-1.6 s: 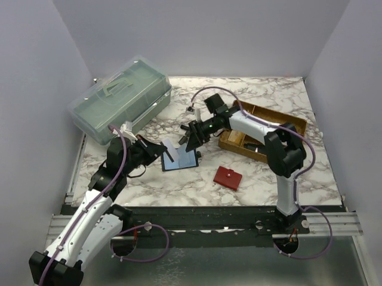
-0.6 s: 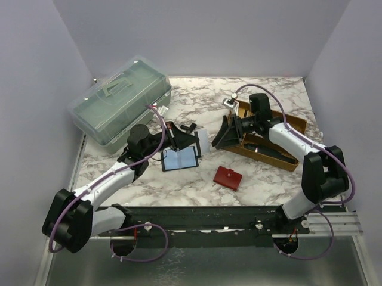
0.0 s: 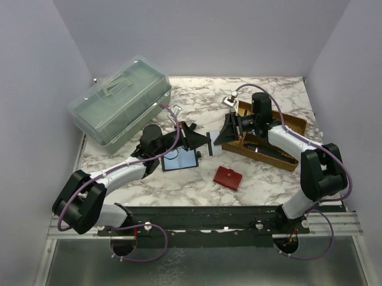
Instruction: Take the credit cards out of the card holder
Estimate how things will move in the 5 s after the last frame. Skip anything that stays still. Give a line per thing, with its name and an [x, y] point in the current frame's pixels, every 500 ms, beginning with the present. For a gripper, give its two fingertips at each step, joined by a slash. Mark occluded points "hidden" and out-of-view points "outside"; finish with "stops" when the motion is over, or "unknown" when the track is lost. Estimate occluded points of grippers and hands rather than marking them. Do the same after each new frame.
light grey card with black stripe: [214, 143] [237, 124] [260, 113] [270, 121] [269, 129] [270, 129] [266, 132] [267, 134] [267, 134] [267, 134] hidden
robot's left gripper: [210, 138]/[210, 138] [186, 128]/[195, 126] [189, 114]/[202, 114] [196, 116]/[208, 117] [200, 126]/[212, 128] [197, 133]/[211, 136] [195, 136]/[209, 138] [198, 147]/[211, 144] [201, 161]/[215, 158] [203, 172]/[216, 171] [208, 174]/[218, 173]
robot's right gripper: [214, 143]/[214, 143] [233, 118]/[233, 118] [261, 113]/[261, 113] [273, 127]/[273, 126] [268, 130]/[268, 130] [270, 128]/[270, 128] [262, 136]/[265, 131] [244, 139]/[248, 132] [240, 175]/[235, 156] [236, 182]/[228, 166] [230, 180]/[224, 170]

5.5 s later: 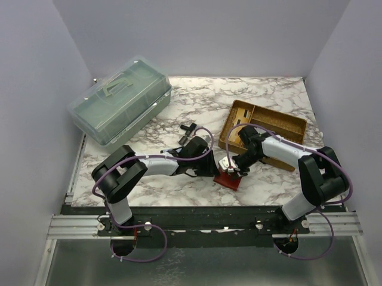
robot's left gripper: [214, 175]/[219, 174] [217, 175]/[217, 175] [213, 174]/[213, 174] [193, 163]/[204, 159] [181, 167]/[189, 159] [188, 171]/[196, 163] [199, 169]/[207, 164] [202, 168]/[210, 163] [203, 167]/[209, 163] [202, 168]/[208, 165] [206, 169]/[212, 166]
robot's right gripper: [230, 179]/[227, 173] [229, 175]/[228, 173] [234, 170]/[234, 168] [225, 162]/[225, 161] [218, 162]/[218, 161] [239, 158]/[239, 157] [251, 165]/[251, 165] [242, 155]/[246, 149] [217, 172]/[217, 169] [224, 176]/[225, 174] [236, 174]/[237, 171]

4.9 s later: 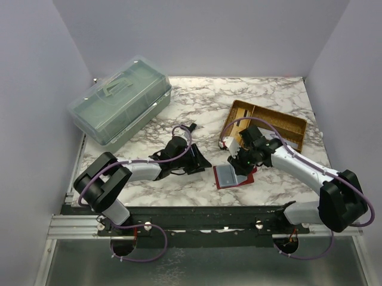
red card holder: [234, 175] [234, 175] [235, 174] [237, 174] [238, 173] [235, 169] [234, 168] [233, 169] [229, 168] stops
robot's left gripper: [205, 169]/[211, 165] [214, 170]/[219, 167] [219, 173]/[222, 171] [224, 173]/[227, 171] [224, 173]/[224, 173] [219, 169]/[219, 169] [225, 164]/[225, 164] [219, 168]/[219, 168] [219, 165]/[219, 165] [223, 162]/[226, 161] [224, 164]/[228, 163]
robot's right gripper: [236, 174]/[238, 171] [235, 174]/[237, 172] [233, 173]/[234, 172] [233, 171]/[234, 170] [228, 170]/[230, 168] [226, 166]/[227, 164] [231, 163]/[233, 161] stops

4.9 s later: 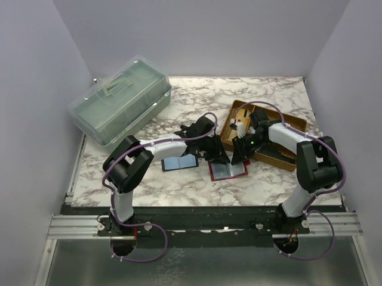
robot's left gripper: [227, 163]/[229, 161] [212, 163]/[219, 160] [192, 164]/[205, 156] [198, 162]/[208, 154] [201, 163]/[211, 156] [207, 162]/[215, 156] [213, 163]/[219, 158] [212, 166]/[218, 162] [213, 166]/[219, 163] [217, 165]/[223, 161] [221, 164]/[227, 160]
robot's right gripper: [232, 163]/[234, 162] [230, 168]/[231, 157] [223, 183]/[218, 164] [219, 181]/[216, 162] [219, 175]/[220, 159] [221, 173]/[224, 159] [224, 178]/[229, 163] [224, 175]/[230, 164] [228, 172]/[231, 168] [227, 173]/[231, 167] [229, 172]/[235, 163]

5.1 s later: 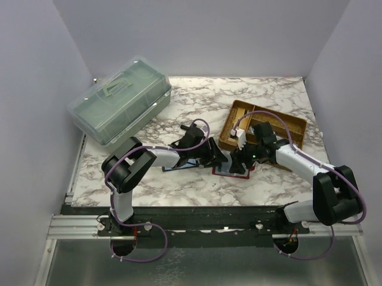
red card holder: [232, 166] [232, 166] [233, 166] [233, 166] [233, 166] [233, 166] [233, 166] [234, 166] [222, 170] [213, 174] [213, 174]
dark grey card: hidden hidden hidden [242, 167] [242, 167] [242, 167] [242, 167] [242, 167] [230, 170] [221, 173] [221, 173]
robot's left gripper: [222, 163]/[227, 160] [227, 162]/[232, 158] [235, 161]/[240, 158] [235, 162]/[239, 159] [219, 159]/[226, 157] [209, 166]/[220, 163] [215, 167]/[224, 164] [217, 167]/[217, 167] [201, 175]/[201, 175] [193, 166]/[201, 163] [206, 168]/[211, 166]
robot's right gripper: [230, 171]/[236, 162] [232, 159]/[237, 152] [237, 156]/[242, 151] [239, 163]/[243, 157] [242, 172]/[244, 163] [243, 169]/[245, 165] [241, 169]/[243, 165] [237, 171]/[238, 166] [229, 165]/[230, 161] [225, 167]/[227, 165] [224, 167]/[228, 165]

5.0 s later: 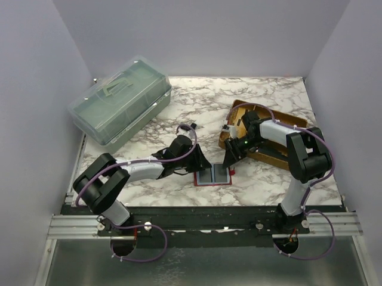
red card holder: [213, 174] [213, 174] [213, 174] [213, 174] [212, 174] [212, 175] [211, 176] [210, 176] [211, 175] [211, 169] [213, 164]
dark grey card: [221, 173] [221, 173] [221, 173] [221, 173] [220, 173] [219, 173] [219, 173] [218, 173] [218, 172] [217, 166] [218, 162]
robot's left gripper: [205, 168]/[211, 166] [210, 169]/[213, 168] [210, 170]/[212, 169] [210, 170]/[212, 169] [210, 170]/[213, 169] [211, 171]/[213, 170] [212, 172]/[213, 171] [211, 172]/[212, 172] [208, 173]/[211, 171] [213, 164]/[216, 162] [211, 165]/[215, 163]
robot's right gripper: [224, 167]/[228, 165] [225, 170]/[230, 167] [225, 169]/[231, 166] [224, 171]/[229, 168] [223, 171]/[228, 168] [221, 171]/[227, 168] [218, 170]/[223, 168] [217, 168]/[220, 168] [220, 168]/[220, 168] [218, 162]/[218, 162] [221, 156]/[221, 156]

